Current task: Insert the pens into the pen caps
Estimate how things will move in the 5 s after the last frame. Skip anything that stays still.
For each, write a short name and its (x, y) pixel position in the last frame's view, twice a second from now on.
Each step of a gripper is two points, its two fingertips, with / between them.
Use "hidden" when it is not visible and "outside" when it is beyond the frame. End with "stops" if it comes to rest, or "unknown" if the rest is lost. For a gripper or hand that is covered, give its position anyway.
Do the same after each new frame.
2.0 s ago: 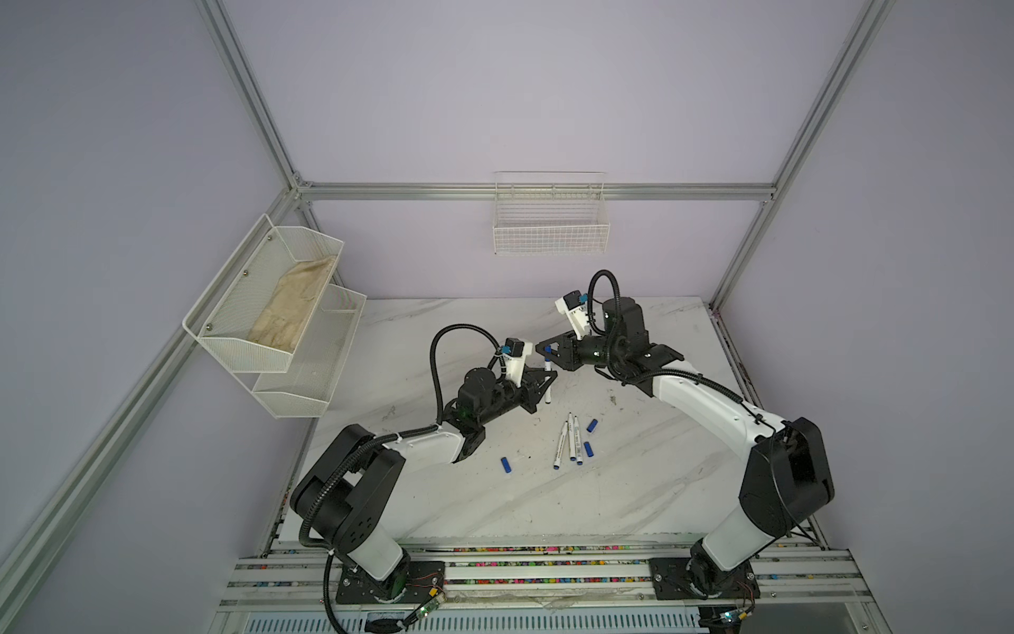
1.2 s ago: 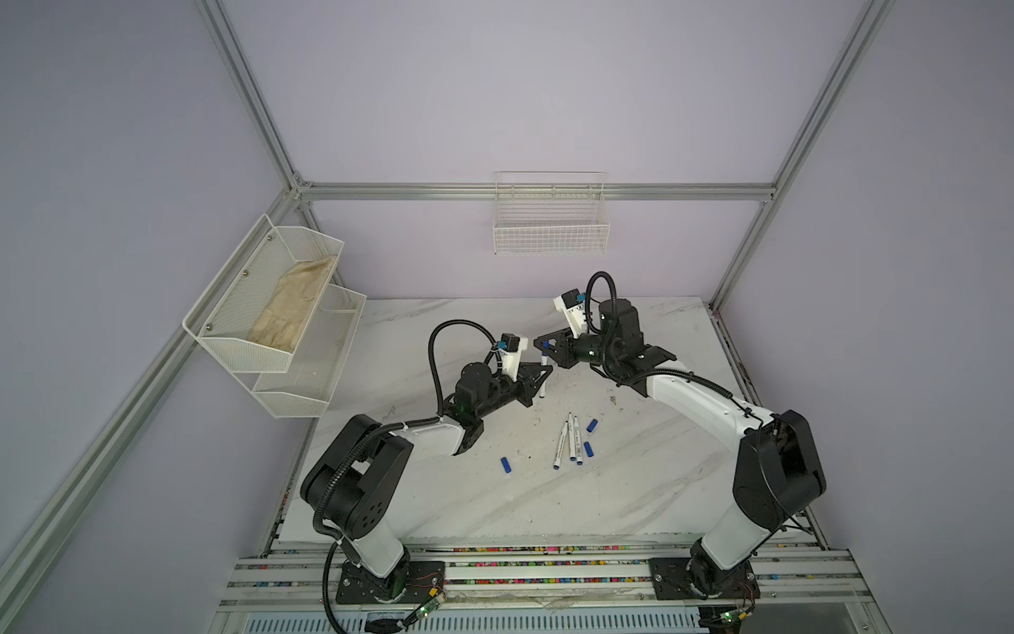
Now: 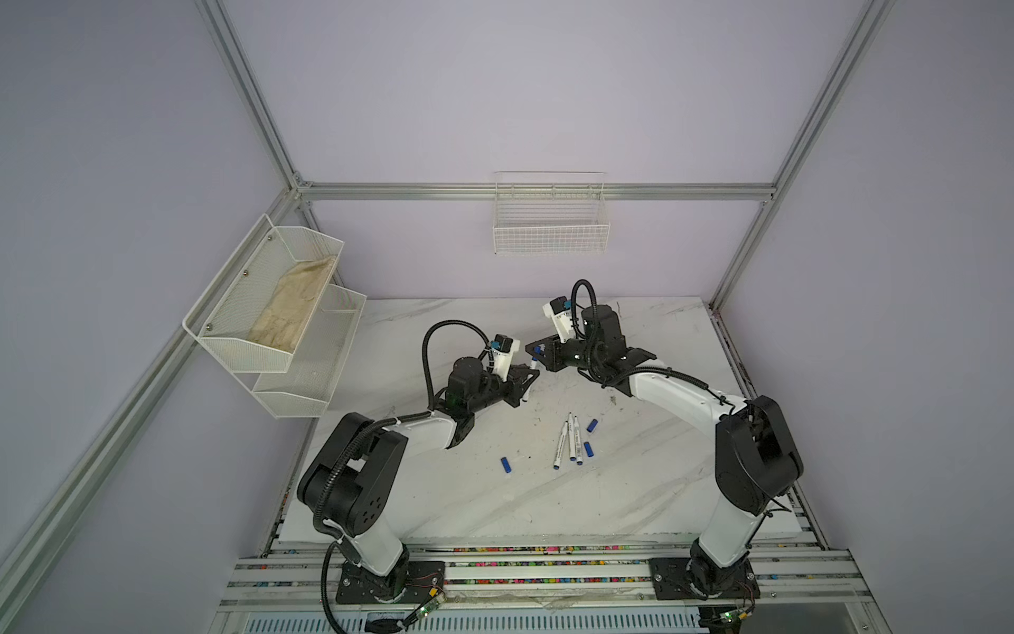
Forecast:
blue pen cap: (537, 353) (535, 360) (543, 362) (529, 357) (516, 356) (516, 357) (521, 359) (523, 360) hidden hidden (528, 339)
robot's left gripper: (532, 367)/(534, 368) (531, 374)/(534, 375) (548, 382)/(551, 383) (537, 377)/(540, 378) (519, 367)/(522, 367) (513, 378)/(519, 377) (512, 378)/(521, 377) (517, 381)/(522, 381) (519, 381)/(522, 380) (522, 377)/(524, 376) (534, 357)/(537, 356)
robot's right gripper: (530, 351)/(533, 350) (527, 358)/(531, 357) (540, 361)/(543, 361) (556, 335)/(570, 336) (564, 335)/(578, 338) (565, 337)/(580, 340) (568, 348)/(583, 351) (546, 364)/(558, 367) (531, 371)/(543, 373) (531, 391)/(544, 391) (524, 385)/(535, 384)

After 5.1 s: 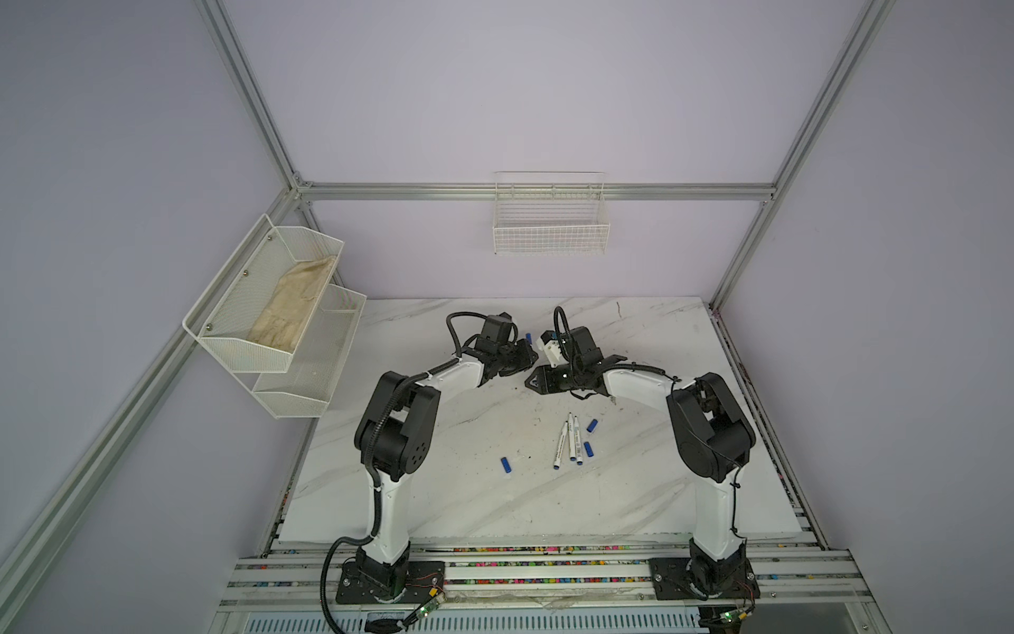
white marker pen: (531, 361) (532, 363) (548, 362) (567, 362) stops
blue pen cap: (528, 339) (529, 341) (545, 340) (565, 339) stops
white marker pen: (561, 444) (561, 444) (561, 444) (561, 444) (561, 444) (561, 444) (561, 444) hidden (550, 432) (552, 406) (553, 384)
blue pen cap: (588, 449) (588, 449) (588, 449) (588, 449) (588, 449) (588, 449) (588, 449) (590, 449) (599, 449) (610, 449) (621, 448)
robot's left gripper: (535, 358)/(537, 357) (537, 361)/(539, 360) (530, 369)/(545, 363) (516, 382)/(535, 382) (533, 409)/(554, 419) (538, 434)/(558, 450) (550, 434)/(568, 453) (546, 444)/(553, 453) (542, 435)/(544, 436) (556, 383)/(557, 383) (555, 383)/(557, 383)
robot's right gripper: (525, 384)/(535, 383) (532, 377)/(536, 377) (544, 373)/(549, 373) (571, 367)/(576, 368) (573, 373)/(578, 373) (568, 373)/(581, 374) (577, 366)/(591, 368) (586, 353)/(599, 356) (587, 347)/(600, 351) (559, 359)/(570, 360) (553, 358)/(562, 359)

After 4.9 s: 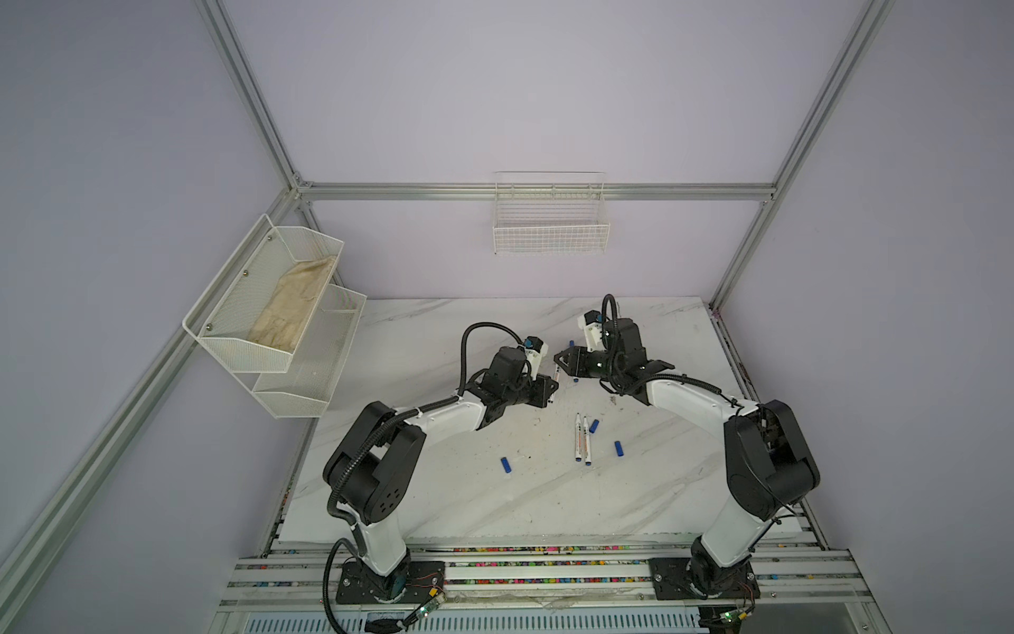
white marker pen: (553, 387) (555, 379) (559, 377) (560, 375) (561, 373) (553, 365) (554, 368) (553, 378) (565, 394) (572, 394) (575, 385)
blue pen cap: (618, 449) (630, 447) (638, 445) (650, 442) (665, 437) hidden hidden (648, 412) (603, 367) (583, 352) (586, 356)
robot's left gripper: (555, 386)/(557, 386) (557, 380)/(559, 381) (556, 381)/(567, 384) (564, 379)/(566, 380) (559, 376)/(562, 377) (555, 374)/(558, 374) (557, 376)/(559, 376) (557, 386)/(559, 386) (571, 404)/(573, 405) (575, 396)/(578, 398) (576, 390)/(579, 391)
robot's right gripper: (554, 358)/(563, 359) (551, 357)/(555, 357) (550, 359)/(553, 359) (550, 357)/(554, 357) (641, 375)/(663, 389) (666, 423)/(685, 435) (664, 421)/(679, 431) (657, 413)/(661, 416) (586, 344)/(589, 345) stops

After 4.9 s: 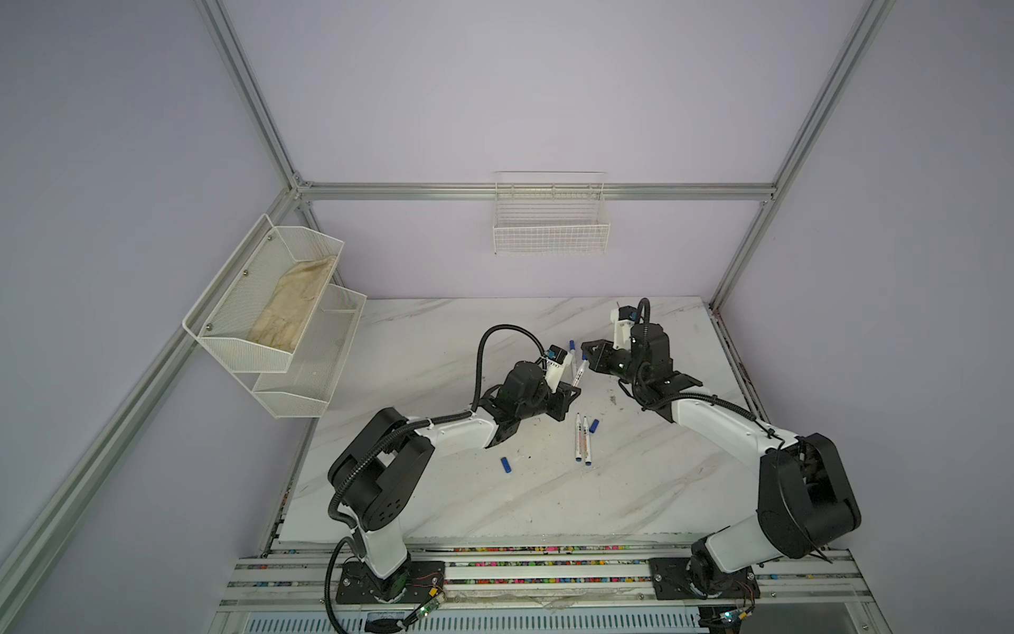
white marker pen: (575, 385) (575, 384) (575, 384) (574, 384) (574, 382) (574, 376) (573, 372) (571, 368) (567, 364) (553, 367) (547, 371)
blue pen cap: (586, 357) (586, 355) (586, 353) (586, 352) (587, 353) (584, 349) (581, 346) (578, 342) (575, 338) (559, 342) (551, 346)
robot's left gripper: (576, 390)/(579, 391) (576, 390)/(579, 391) (576, 389)/(578, 391) (575, 388)/(577, 390) (576, 388)/(578, 390) (574, 381)/(577, 382) (576, 376)/(578, 377) (577, 360)/(579, 361) (572, 356)/(574, 357) (552, 369)/(555, 370) (550, 370)/(552, 370)
robot's right gripper: (582, 346)/(586, 347) (583, 344)/(586, 345) (581, 344)/(585, 344) (583, 342)/(586, 342) (582, 343)/(586, 344) (579, 342)/(582, 342) (579, 340)/(582, 340) (579, 329)/(581, 328) (574, 328)/(577, 327) (554, 344)/(557, 343) (549, 342)/(552, 341)

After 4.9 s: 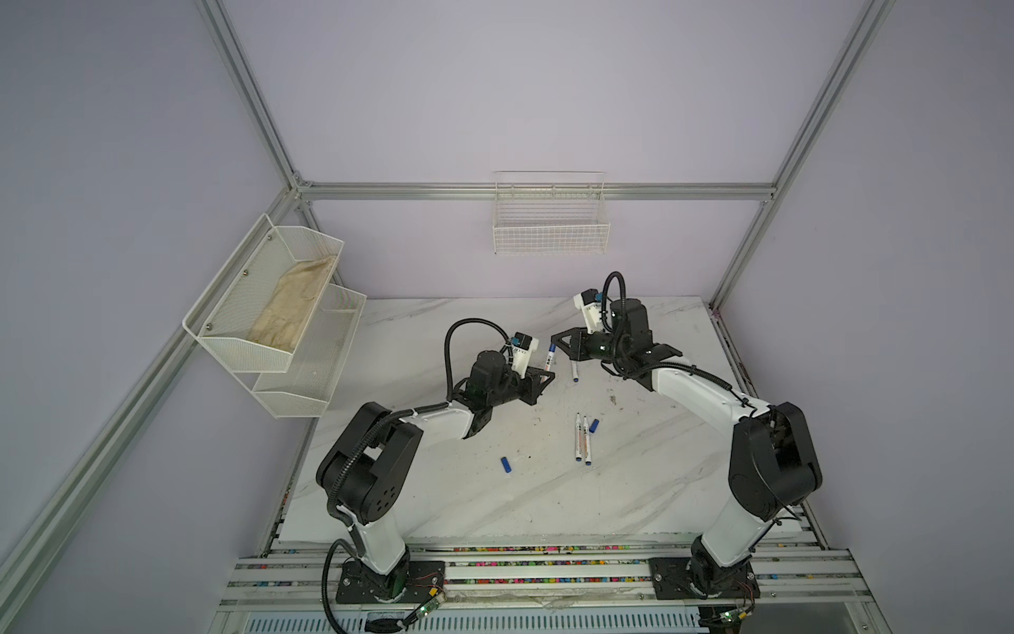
blue pen cap: (553, 347) (545, 344) (540, 344) (542, 342) (547, 347) (551, 363) (564, 366) (555, 359) (557, 343) (557, 342) hidden
robot's right gripper: (552, 344)/(554, 344) (543, 342)/(546, 341) (541, 345)/(544, 344) (536, 343)/(539, 342) (546, 342)/(548, 341) (550, 358)/(553, 357) (552, 362)/(559, 361) (567, 350)/(578, 351) (585, 343)/(597, 346) stops

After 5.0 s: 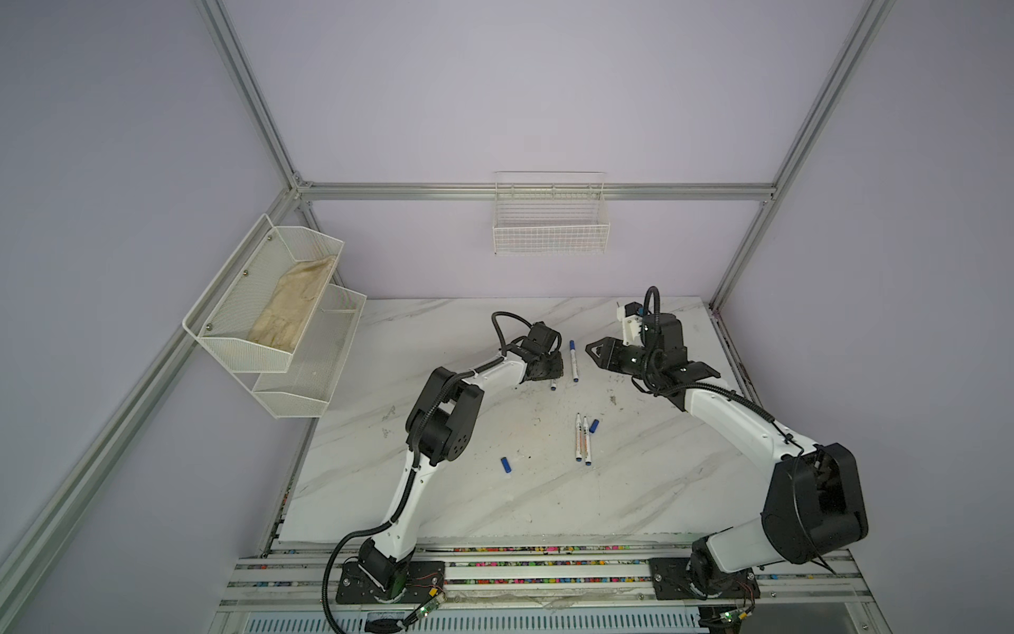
white marker pen: (578, 437) (578, 437) (578, 437) (578, 437) (574, 438) (562, 435) (552, 410) (559, 384) (566, 378) stops
robot's left gripper: (550, 370)/(559, 368) (548, 368)/(559, 366) (540, 368)/(555, 368) (568, 421)/(586, 436) (562, 429)/(578, 444) (550, 436)/(560, 446) (548, 432)/(549, 432) (565, 380)/(567, 380) (566, 381)/(567, 382) (567, 377)/(570, 378) (566, 383)/(574, 386)
robot's right gripper: (587, 347)/(597, 350) (590, 349)/(600, 351) (580, 370)/(593, 371) (615, 361)/(628, 366) (616, 361)/(628, 366) (616, 361)/(627, 366) (616, 359)/(627, 364) (578, 349)/(589, 351) (566, 352)/(576, 355) (564, 356)/(568, 357) (563, 356)/(567, 357)

